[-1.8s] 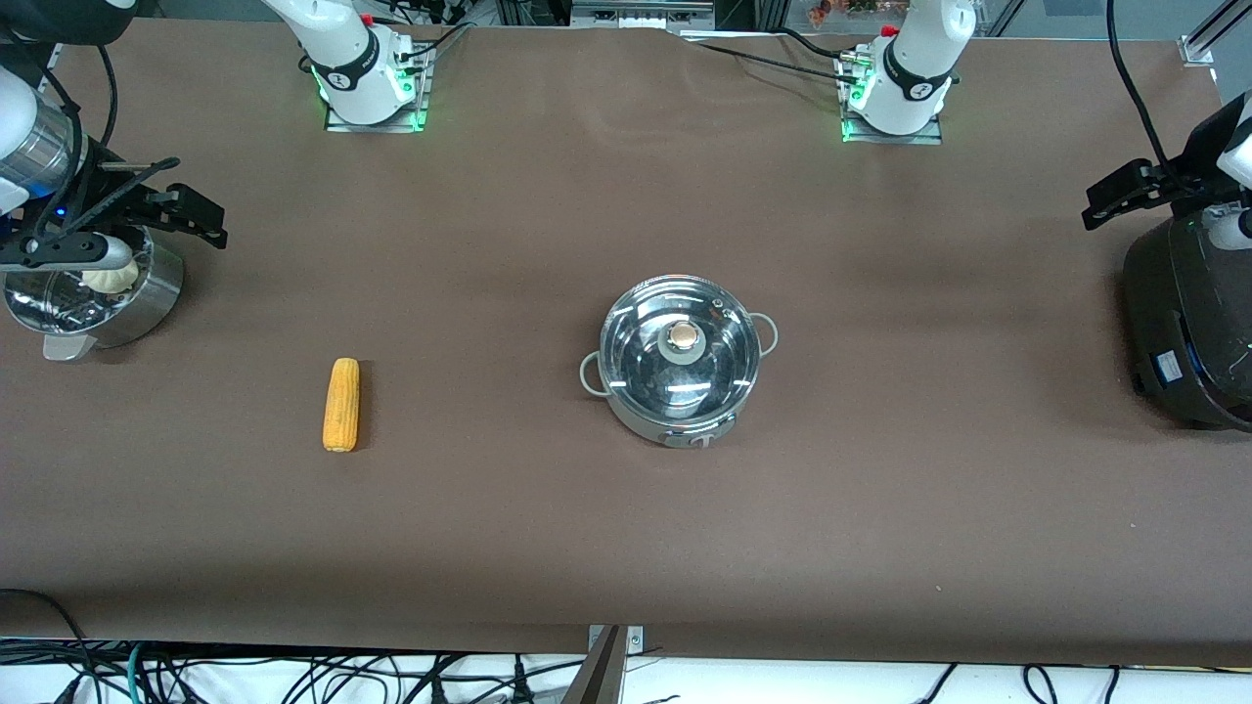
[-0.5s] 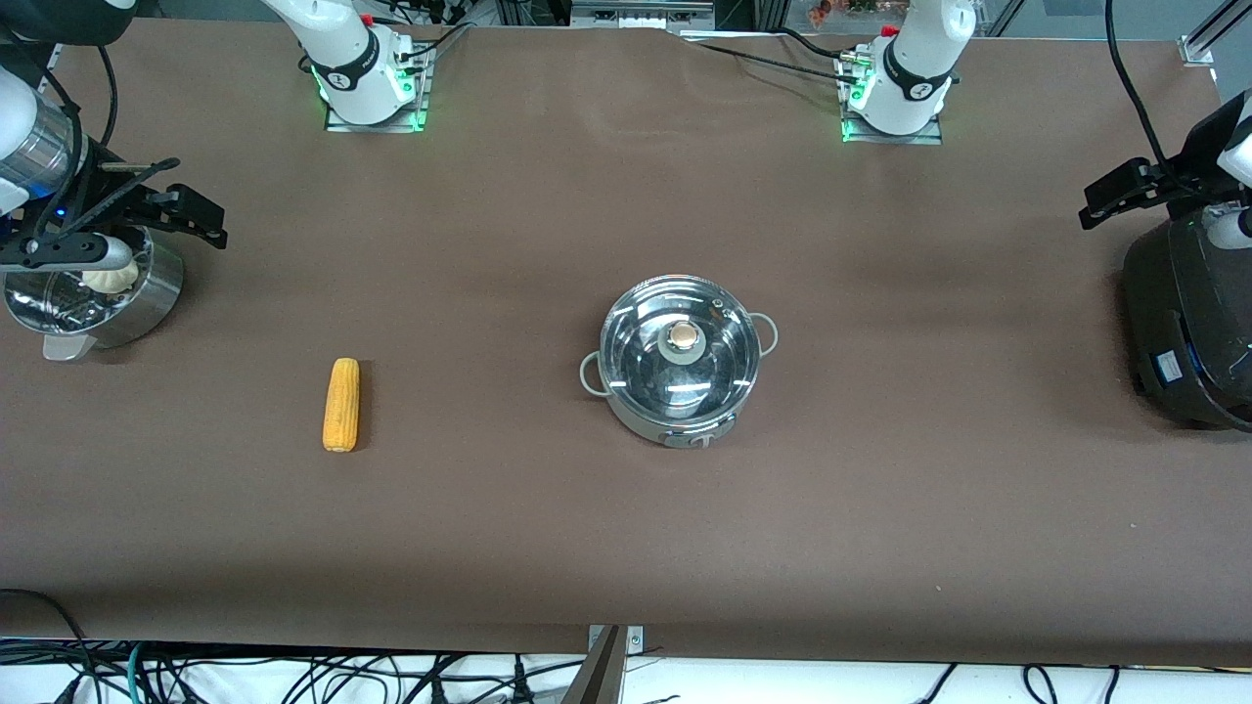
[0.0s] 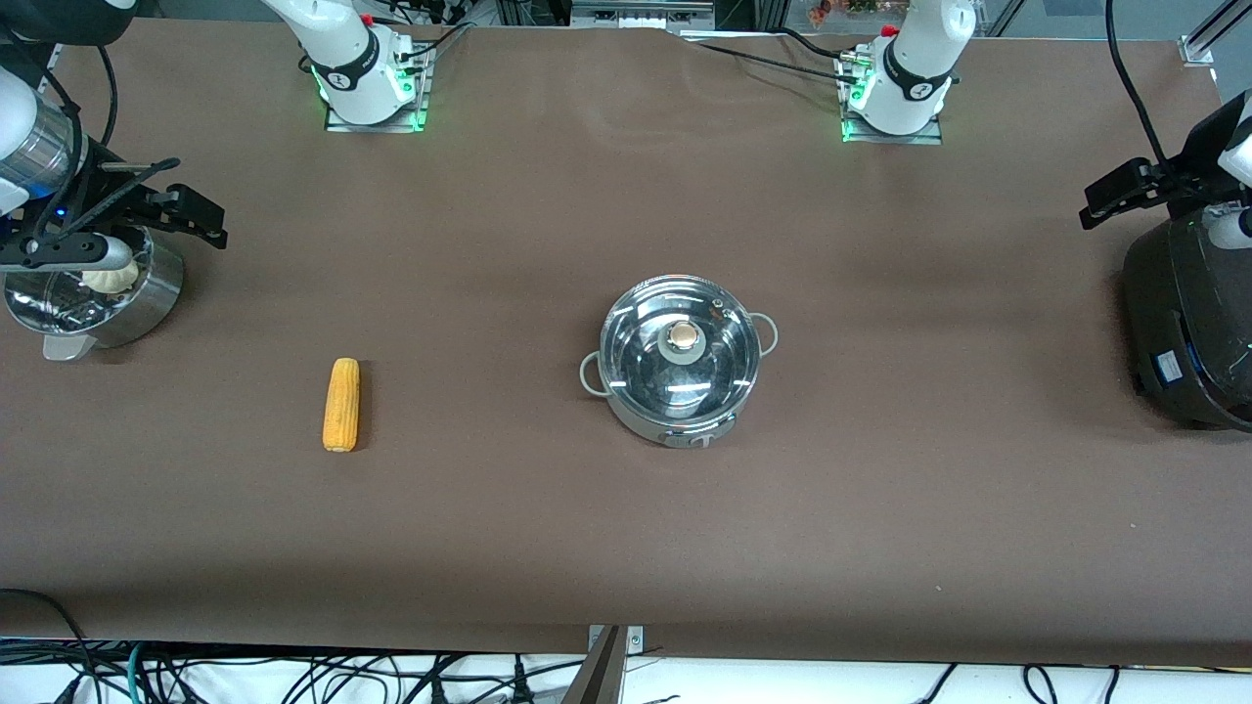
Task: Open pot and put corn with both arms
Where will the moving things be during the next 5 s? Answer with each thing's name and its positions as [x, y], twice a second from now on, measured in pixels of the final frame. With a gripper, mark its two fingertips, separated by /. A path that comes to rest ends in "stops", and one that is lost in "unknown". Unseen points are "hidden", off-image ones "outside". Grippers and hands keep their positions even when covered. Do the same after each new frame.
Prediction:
robot's left gripper: [1086, 220]/[1168, 212] [1087, 220]/[1168, 212] [1087, 220]/[1168, 212] [1087, 220]/[1168, 212] [1087, 220]/[1168, 212] [1087, 220]/[1168, 212] [1087, 220]/[1169, 212] [1087, 220]/[1168, 212] [1086, 229]/[1165, 222] [1048, 252]/[1122, 245] [895, 277]/[962, 269]
robot's right gripper: [144, 243]/[220, 242] [144, 243]/[220, 242] [144, 243]/[220, 242] [143, 243]/[219, 242] [144, 258]/[220, 257] [184, 310]/[253, 309] [243, 373]/[302, 372] [286, 402]/[341, 401] [312, 407]/[363, 406] [316, 409]/[366, 407] [332, 409]/[362, 408]

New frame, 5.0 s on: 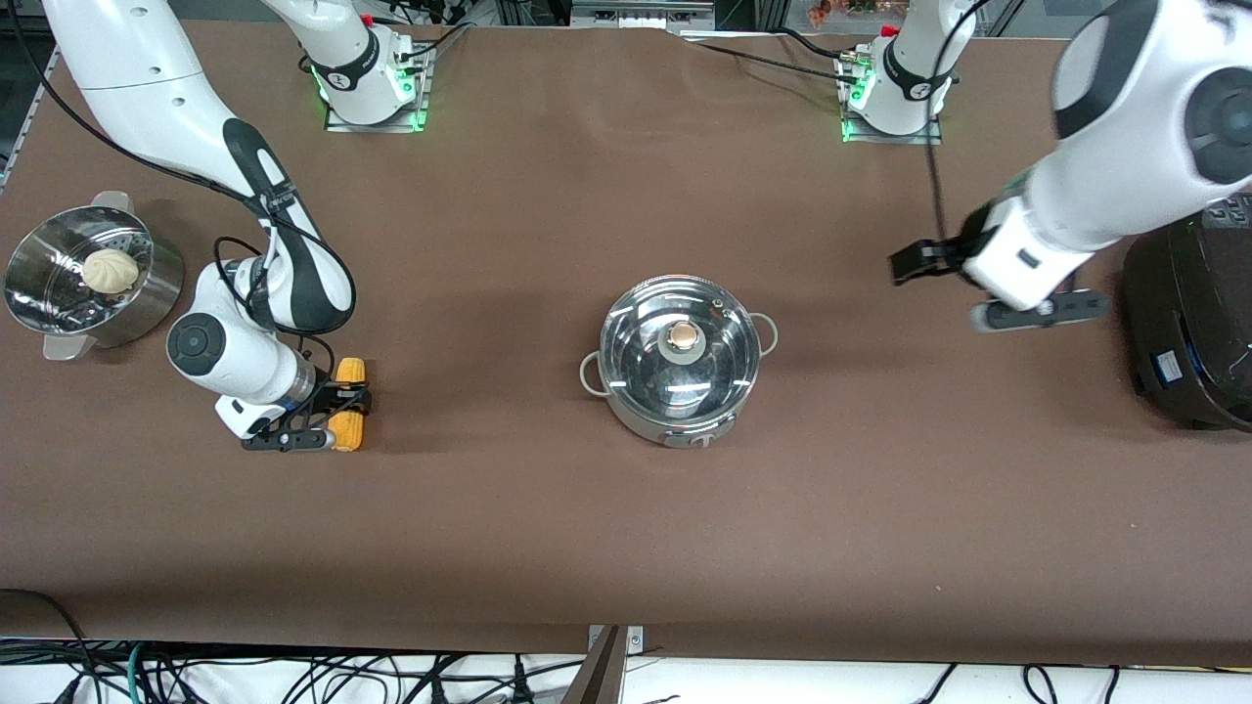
yellow corn cob: [346, 405] [336, 401] [325, 398] [286, 374] [239, 346] [337, 324] [487, 309] [630, 330] [665, 345] [674, 357] [679, 363]
glass pot lid with knob: [679, 348] [679, 348] [679, 348] [679, 348] [679, 348] [778, 351] [904, 356] [962, 372] [939, 372] stops
robot's left gripper: [895, 277]/[962, 269] [712, 319]/[772, 306] [661, 345]/[718, 331] [661, 348]/[712, 335] [668, 346]/[698, 339] [727, 344]/[760, 336] [905, 348]/[939, 349] [961, 366]/[990, 369] [932, 365]/[959, 368] [926, 357]/[977, 363] [974, 339]/[1034, 346]
robot's right gripper: [332, 409]/[362, 408] [337, 412]/[355, 411] [322, 409]/[340, 408] [267, 379]/[288, 377] [223, 351]/[246, 350] [280, 339]/[304, 337] [480, 317]/[503, 316] [622, 337]/[643, 337] [657, 353]/[677, 352] [669, 371]/[688, 370] [669, 370]/[688, 369]

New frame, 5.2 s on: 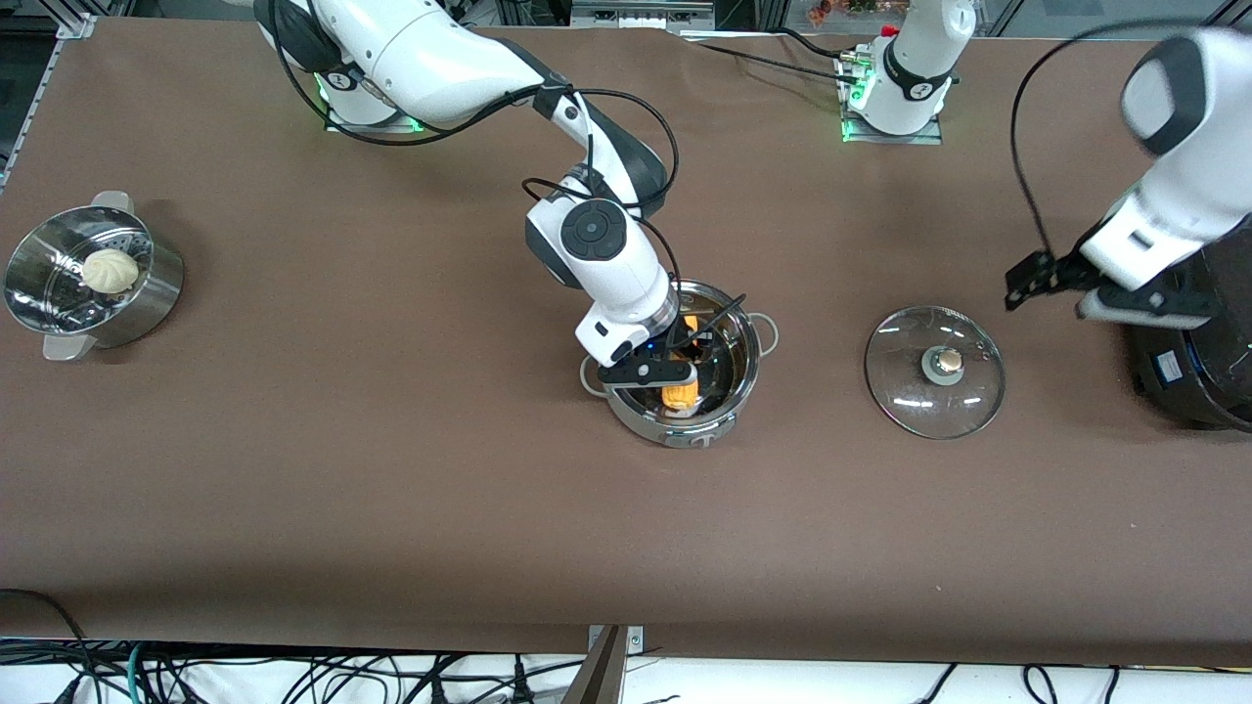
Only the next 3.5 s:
robot's left gripper: [1014, 300]/[1080, 307] [1107, 209]/[1188, 211] [1117, 213]/[1196, 212] [1116, 211]/[1195, 210] stops
robot's right gripper: [669, 366]/[693, 365] [655, 362]/[710, 359] [536, 347]/[602, 340] [322, 330]/[398, 326] [178, 320]/[255, 328] [129, 300]/[202, 314] [98, 249]/[178, 256] [118, 251]/[193, 256]

